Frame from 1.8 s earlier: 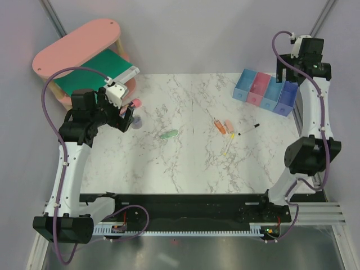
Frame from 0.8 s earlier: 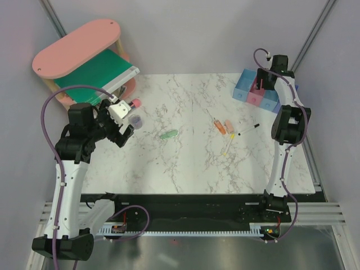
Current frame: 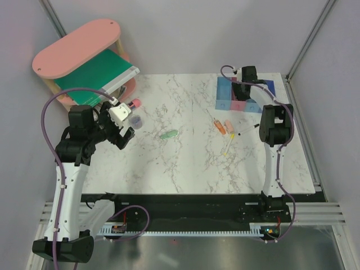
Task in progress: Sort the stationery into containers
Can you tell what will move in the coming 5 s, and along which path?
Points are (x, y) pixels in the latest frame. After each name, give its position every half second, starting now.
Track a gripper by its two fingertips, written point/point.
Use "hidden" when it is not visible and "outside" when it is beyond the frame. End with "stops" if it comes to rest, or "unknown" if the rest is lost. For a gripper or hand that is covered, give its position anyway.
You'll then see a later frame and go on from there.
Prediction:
four-compartment blue and pink organizer: (246, 95) (223, 98) (207, 100) (198, 103) (190, 106) stops
robot's left gripper: (119, 117)/(134, 134) (119, 122)/(134, 139) (118, 130)/(133, 147) (117, 137)/(132, 155) (117, 141)/(132, 158) (122, 139)/(135, 156) (143, 135)/(150, 150) (159, 131)/(165, 146) (162, 125)/(169, 139) (167, 130)/(170, 137) (169, 132)/(169, 132)
robot's right gripper: (238, 100)/(246, 98) (217, 103)/(224, 100) (198, 103)/(206, 101) (186, 107)/(193, 106) (181, 111)/(191, 110) (183, 100)/(197, 93) (208, 118)/(220, 104) (225, 120)/(239, 107) stops

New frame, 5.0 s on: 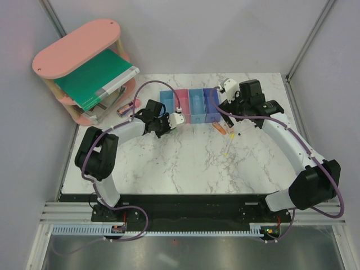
green highlighter: (168, 132) (170, 139) (174, 156) (174, 160) (174, 160) (174, 160) hidden hidden (174, 161) (173, 145) (170, 112)
robot's left gripper: (169, 132)/(169, 132) (169, 135)/(169, 135) (170, 114)/(172, 118) (169, 144)/(172, 159) (171, 151)/(174, 168) (181, 150)/(183, 165) (181, 149)/(182, 164) (175, 150)/(176, 165) (173, 160)/(173, 161) (174, 152)/(174, 154) (166, 109)/(167, 110)
robot's right gripper: (225, 119)/(240, 107) (227, 119)/(241, 106) (228, 118)/(243, 106) (228, 118)/(244, 106) (229, 120)/(245, 108) (230, 120)/(246, 108) (230, 121)/(246, 109) (230, 121)/(245, 109) (230, 121)/(245, 109) (230, 121)/(246, 109) (232, 119)/(248, 107)

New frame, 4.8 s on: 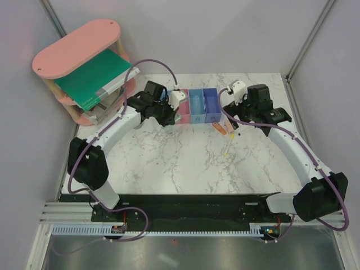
green highlighter: (173, 119) (168, 109) (167, 106) (168, 110) stops
orange highlighter: (219, 128) (219, 128) (219, 128) (219, 128) (220, 128) (219, 129) (214, 128) (207, 126) (192, 105) (175, 100) (167, 103)
robot's left gripper: (173, 121)/(173, 122) (168, 102)/(169, 102) (169, 104)/(170, 104) (166, 105)/(173, 107) (165, 101)/(173, 104) (157, 91)/(166, 96) (145, 96)/(155, 104) (138, 114)/(147, 122) (131, 132)/(140, 141) (129, 137)/(137, 146) (129, 138)/(136, 148)
robot's right gripper: (231, 120)/(247, 108) (232, 121)/(248, 110) (223, 134)/(236, 125) (215, 133)/(227, 125) (212, 132)/(222, 124) (215, 130)/(220, 126) (214, 130)/(214, 130) (207, 127)/(207, 127) (191, 102)/(191, 102) (172, 96)/(172, 96) (168, 100)/(168, 100)

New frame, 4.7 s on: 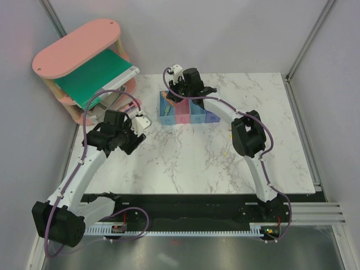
orange highlighter: (168, 99) (166, 106) (164, 109) stops
small clear round jar: hidden hidden hidden hidden (136, 121) (136, 120) (144, 121) (154, 121) (166, 127) (173, 129) (177, 128)
robot's left gripper: (129, 138)/(136, 147) (129, 139)/(137, 149) (127, 132)/(137, 142) (129, 117)/(143, 128) (127, 112)/(140, 121) (133, 118)/(140, 124) (133, 118)/(141, 125) (148, 111)/(154, 125) (166, 120)/(170, 135) (173, 119)/(178, 131) (179, 118)/(184, 129)
robot's right gripper: (168, 97)/(168, 97) (168, 102)/(169, 101) (169, 105)/(173, 101) (185, 102)/(197, 87) (204, 117)/(216, 101) (205, 117)/(217, 102) (209, 137)/(218, 122) (198, 137)/(197, 128) (185, 125)/(179, 119) (181, 125)/(174, 118) (181, 126)/(174, 120)

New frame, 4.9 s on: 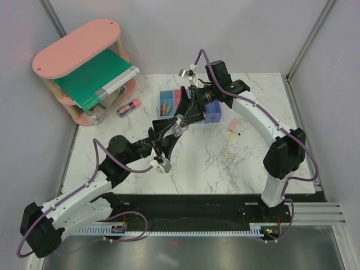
small clear round jar: (178, 128) (176, 126) (175, 125) (175, 126) (177, 129) (180, 132) (180, 132) (180, 131) (182, 123) (191, 104) (204, 96)
robot's left gripper: (178, 119)/(183, 131) (177, 114)/(182, 125) (173, 119)/(179, 129) (173, 119)/(179, 129) (174, 122)/(180, 132) (178, 126)/(184, 134) (179, 127)/(186, 135) (181, 124)/(188, 132) (168, 121)/(177, 136) (158, 123)/(164, 143) (152, 134)/(157, 156)
robot's right gripper: (181, 125)/(174, 119) (182, 127)/(176, 122) (180, 124)/(176, 120) (182, 121)/(178, 118) (183, 122)/(175, 115) (185, 127)/(176, 121) (184, 132)/(177, 128) (185, 130)/(179, 126) (184, 134)/(177, 130) (187, 101)/(190, 96) (204, 96)/(213, 89)

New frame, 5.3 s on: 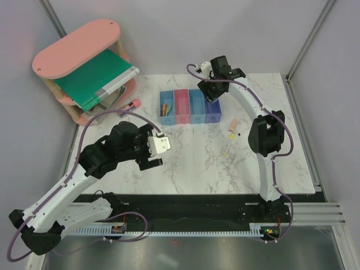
peach-pink eraser: (233, 125) (233, 125) (233, 125) (233, 125) (233, 125) (233, 125) (233, 125) (233, 125) (233, 124) (232, 118) (231, 98)
robot's left gripper: (152, 136)/(158, 158) (152, 134)/(160, 153) (151, 133)/(160, 153) (151, 134)/(160, 153) (152, 134)/(161, 153) (149, 126)/(159, 144) (149, 122)/(160, 141) (148, 122)/(159, 141) (148, 122)/(159, 141) (148, 124)/(158, 143) (147, 125)/(158, 144)
robot's right gripper: (208, 100)/(216, 93) (208, 98)/(217, 91) (207, 99)/(215, 93) (207, 100)/(216, 93) (207, 100)/(217, 92) (225, 111)/(237, 106) (229, 126)/(239, 123) (229, 127)/(237, 125) (230, 124)/(234, 123) (231, 119)/(234, 118) (228, 95)/(232, 95)

